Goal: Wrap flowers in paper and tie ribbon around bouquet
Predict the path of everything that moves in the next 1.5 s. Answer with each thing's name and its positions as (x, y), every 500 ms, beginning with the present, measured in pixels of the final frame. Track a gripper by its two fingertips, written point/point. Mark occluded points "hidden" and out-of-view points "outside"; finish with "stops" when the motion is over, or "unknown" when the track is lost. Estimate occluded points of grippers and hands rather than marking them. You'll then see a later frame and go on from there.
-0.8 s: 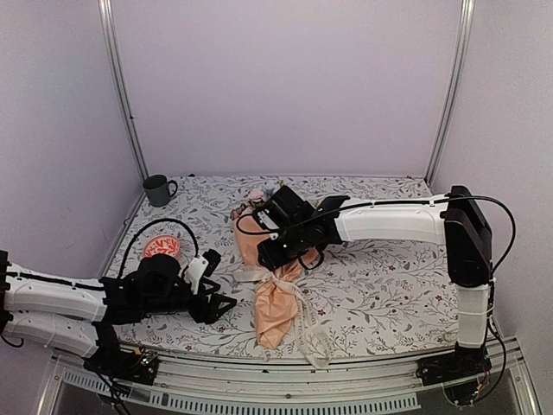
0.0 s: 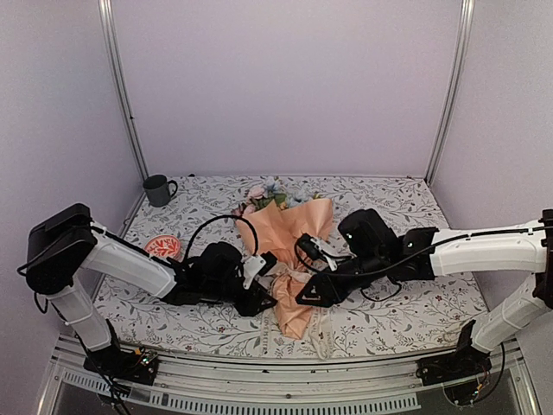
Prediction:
robot's left gripper: (266, 293)/(275, 303) (243, 280)/(257, 297) (211, 275)/(231, 284) (199, 275)/(220, 281)
robot's right gripper: (297, 300)/(305, 295) (323, 335)/(330, 333) (331, 262)/(350, 262) (413, 233)/(434, 247)

